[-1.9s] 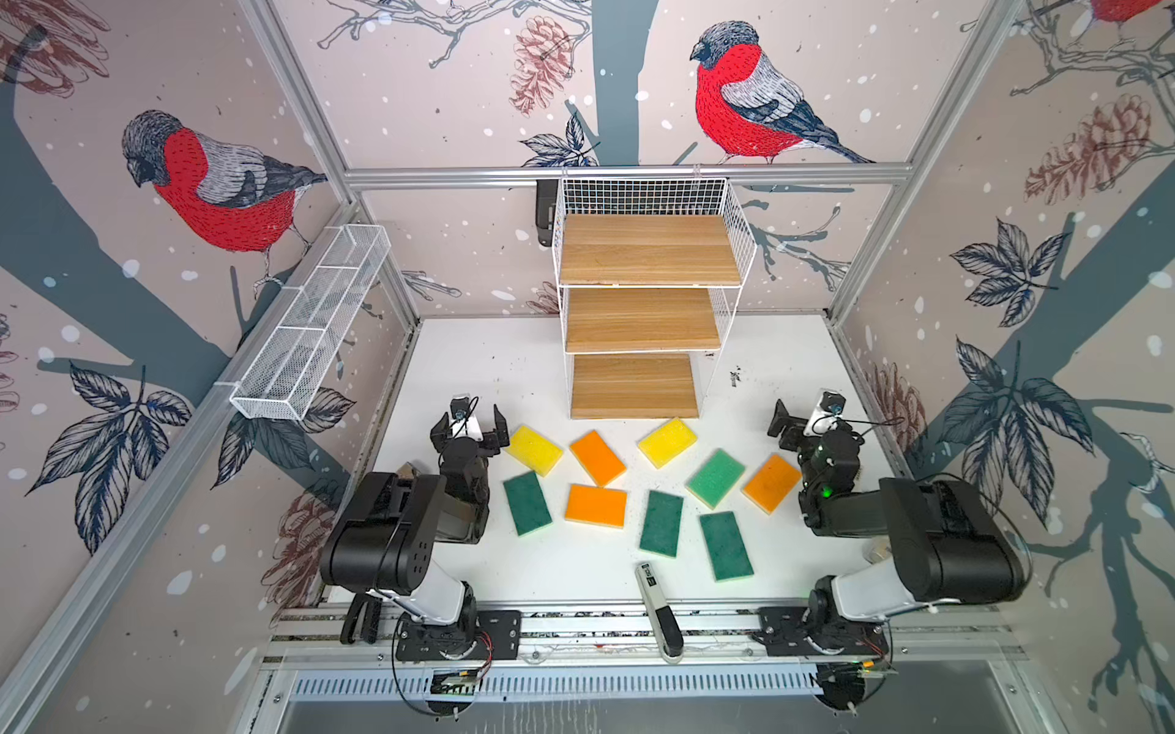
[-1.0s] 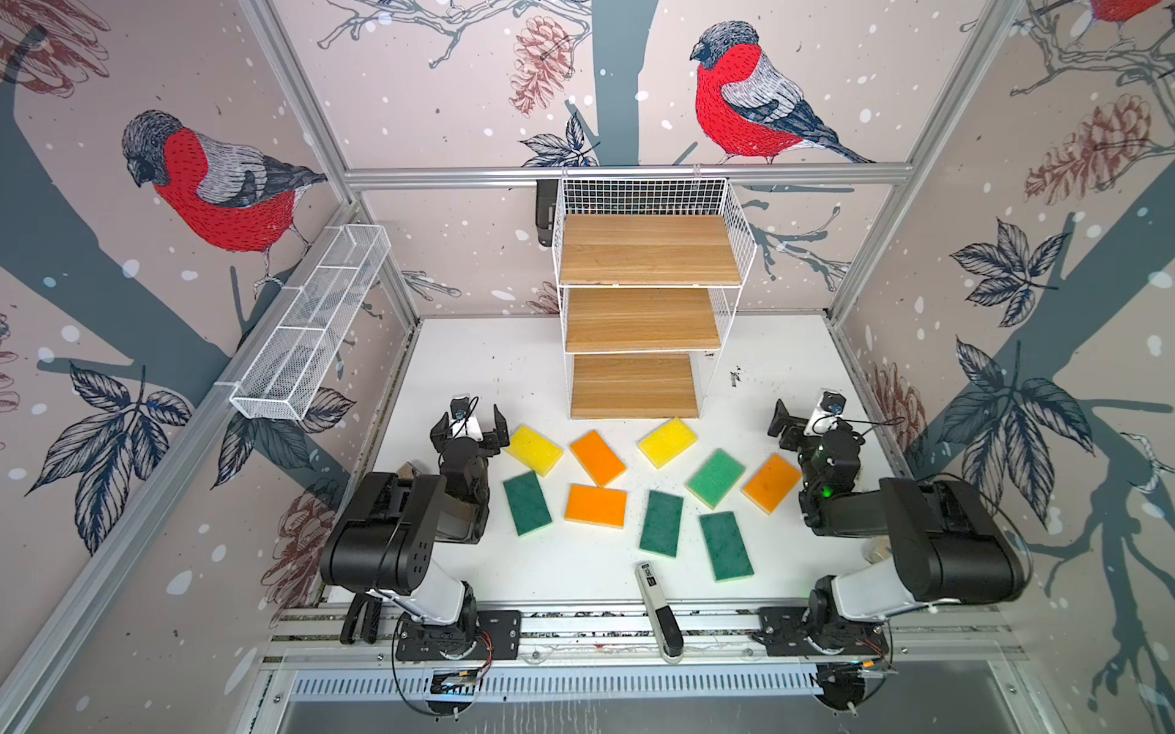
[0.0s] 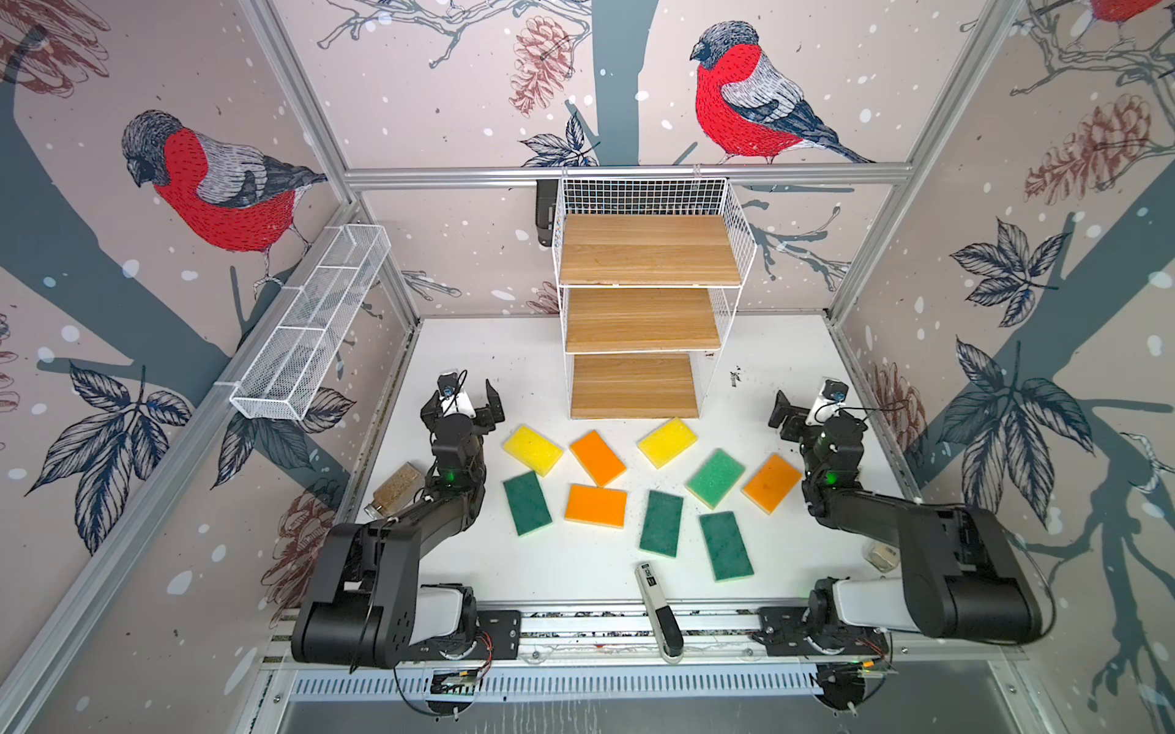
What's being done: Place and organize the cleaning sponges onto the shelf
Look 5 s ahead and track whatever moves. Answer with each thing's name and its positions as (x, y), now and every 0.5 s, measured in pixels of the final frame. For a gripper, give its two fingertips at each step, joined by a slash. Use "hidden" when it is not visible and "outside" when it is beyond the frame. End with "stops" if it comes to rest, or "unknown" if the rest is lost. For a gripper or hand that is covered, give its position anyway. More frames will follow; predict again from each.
robot's left gripper: (440, 392)/(486, 382) (443, 398)/(488, 380) (494, 421)/(538, 410) (526, 455)/(563, 449) (565, 481)/(600, 478) (602, 481)/(625, 480) (629, 486)/(643, 486) (635, 484)/(646, 484) (629, 488)/(639, 489) (621, 499)/(630, 499) (609, 511)/(618, 511)
robot's right gripper: (779, 393)/(825, 402) (765, 382)/(814, 391) (756, 391)/(806, 401) (757, 402)/(806, 415) (751, 412)/(798, 423) (750, 417)/(797, 426) (753, 419)/(800, 430) (752, 420)/(799, 431) stops

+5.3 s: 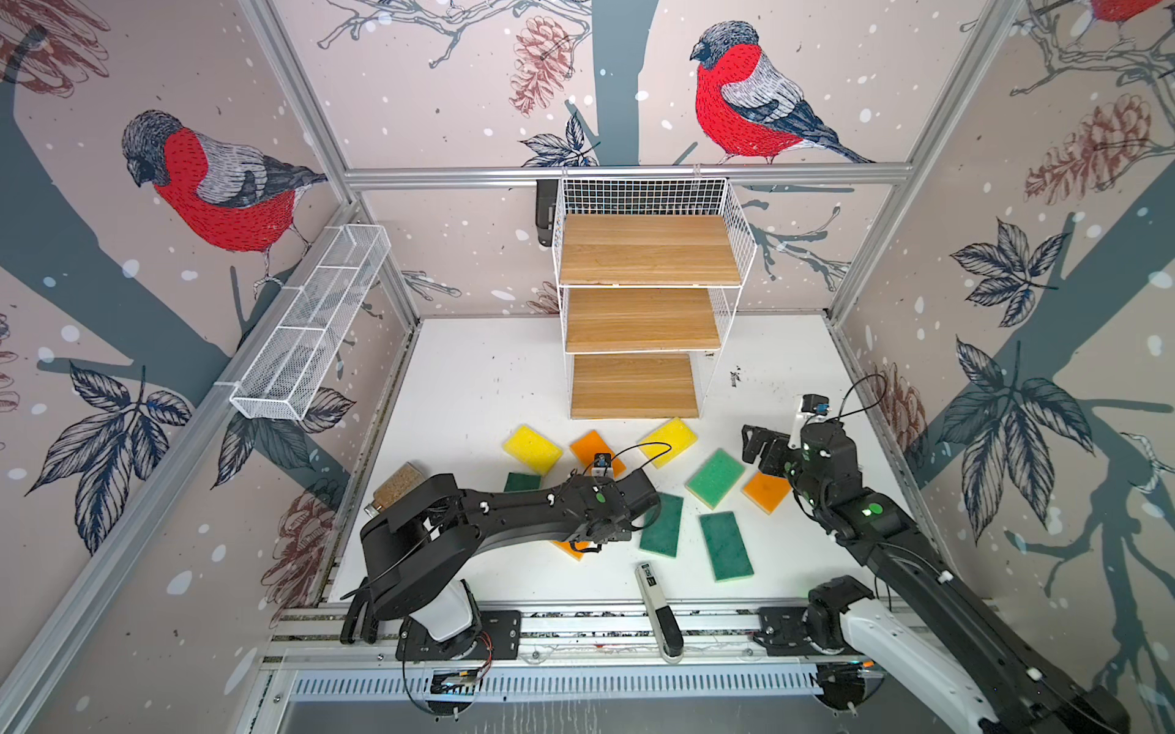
orange sponge: (575, 528) hidden (569, 527) (570, 528) (577, 525) (589, 519) (596, 514) hidden (597, 508) stops
robot's left gripper: (602, 522)/(611, 522) (587, 527)/(596, 526) (537, 546)/(542, 544) (529, 544)/(534, 541) (541, 526)/(547, 524) (560, 507)/(566, 506) (553, 497)/(577, 493) (571, 511)/(602, 509) (572, 537)/(621, 531) stops

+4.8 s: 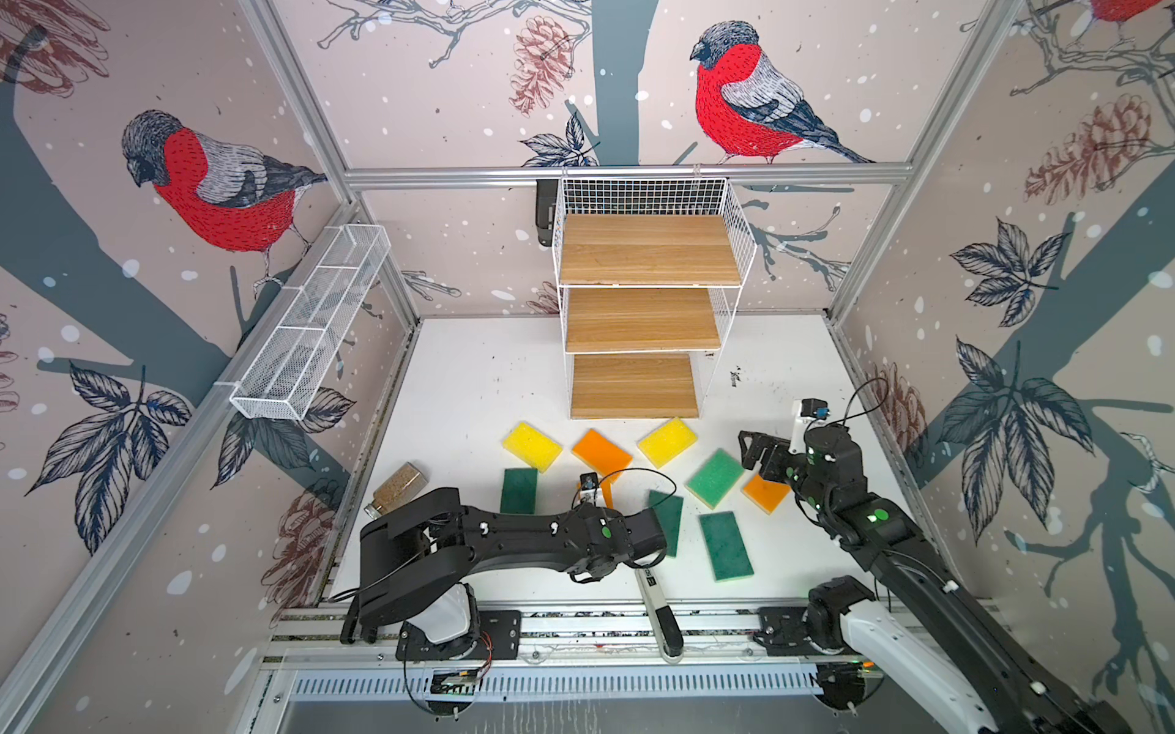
orange sponge: (597, 508) (595, 506) (591, 504) (587, 501) (586, 467) (592, 416) (594, 332) (605, 262) (602, 229) stops
robot's left gripper: (577, 540)/(621, 533) (573, 538)/(613, 531) (581, 532)/(618, 529) (572, 535)/(604, 532) (565, 508)/(596, 506) (566, 454)/(601, 454) (563, 375)/(601, 376) (576, 299)/(613, 302) (572, 269)/(607, 271) stops
robot's right gripper: (741, 435)/(785, 444) (740, 436)/(784, 446) (740, 437)/(783, 446) (740, 437)/(783, 446) (736, 432)/(779, 440) (718, 433)/(761, 434) (703, 428)/(746, 422) (696, 424)/(740, 414) (687, 417)/(731, 406) stops

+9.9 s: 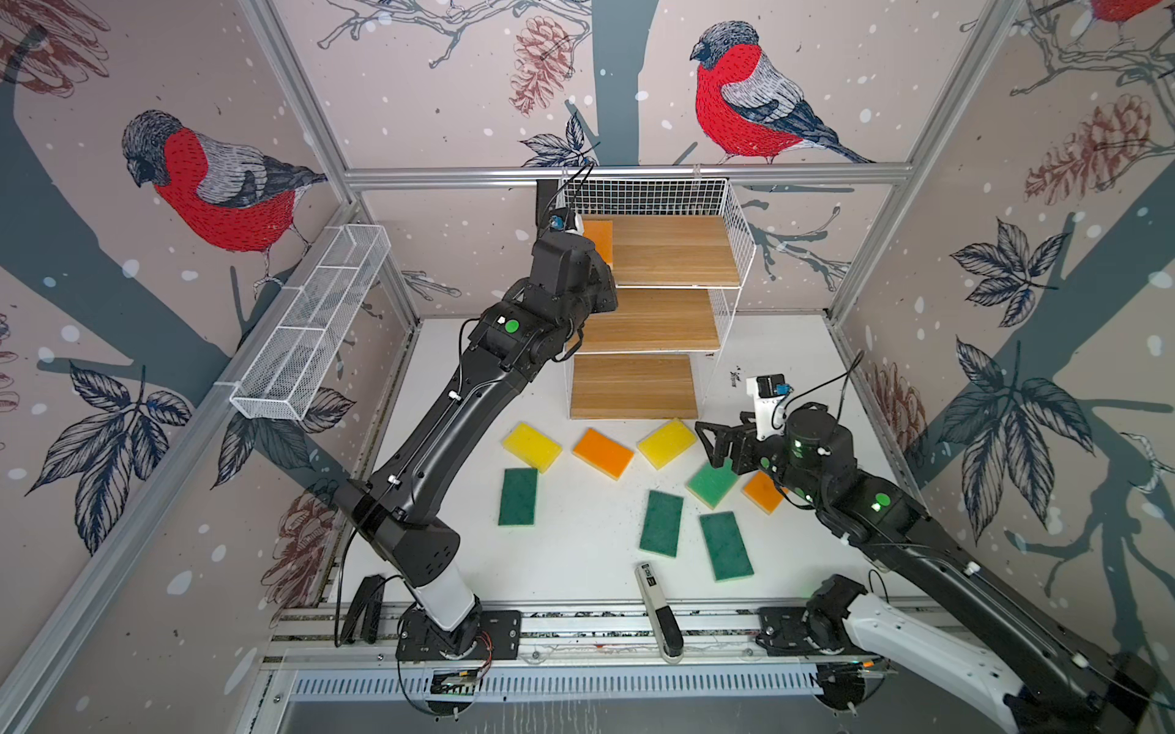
robot's left gripper: (593, 272)/(601, 271) (598, 268)/(604, 267) (597, 266)/(603, 265) (600, 268)/(607, 267) (591, 286)/(605, 285) (562, 330)/(583, 329) (555, 399)/(577, 398) (585, 450)/(601, 449) (609, 445)/(620, 444) (631, 435)/(640, 434) (634, 439)/(642, 439)
robot's right gripper: (697, 425)/(739, 415) (696, 426)/(739, 416) (696, 426)/(739, 416) (696, 426)/(739, 416) (700, 427)/(744, 418) (719, 435)/(767, 439) (729, 457)/(775, 475) (717, 461)/(762, 477) (709, 470)/(753, 481) stops

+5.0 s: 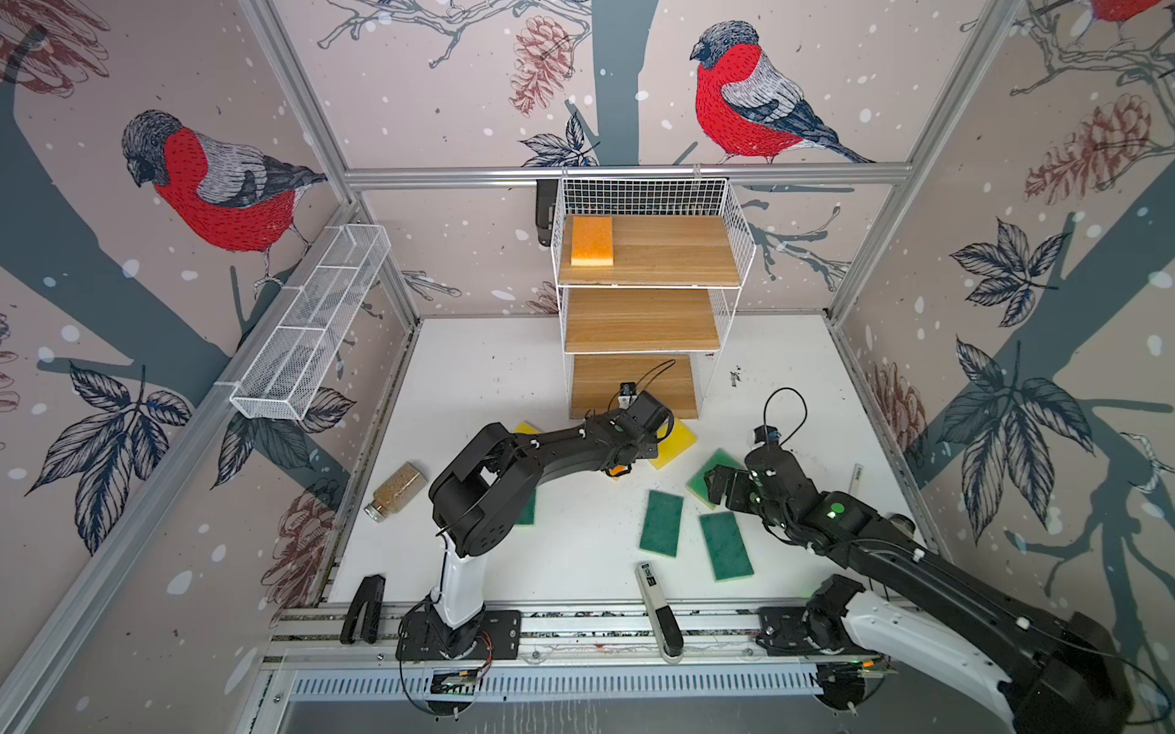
orange sponge: (602, 453) (601, 456) hidden hidden hidden hidden (580, 459) stops
robot's left gripper: (634, 439)/(642, 439) (629, 446)/(635, 446) (617, 464)/(622, 464) (599, 476)/(605, 476) (559, 488)/(594, 485) (561, 491)/(600, 485) (568, 488)/(606, 481) (567, 484)/(605, 476) (570, 481)/(607, 474) (582, 476)/(610, 474) (585, 475)/(613, 474)

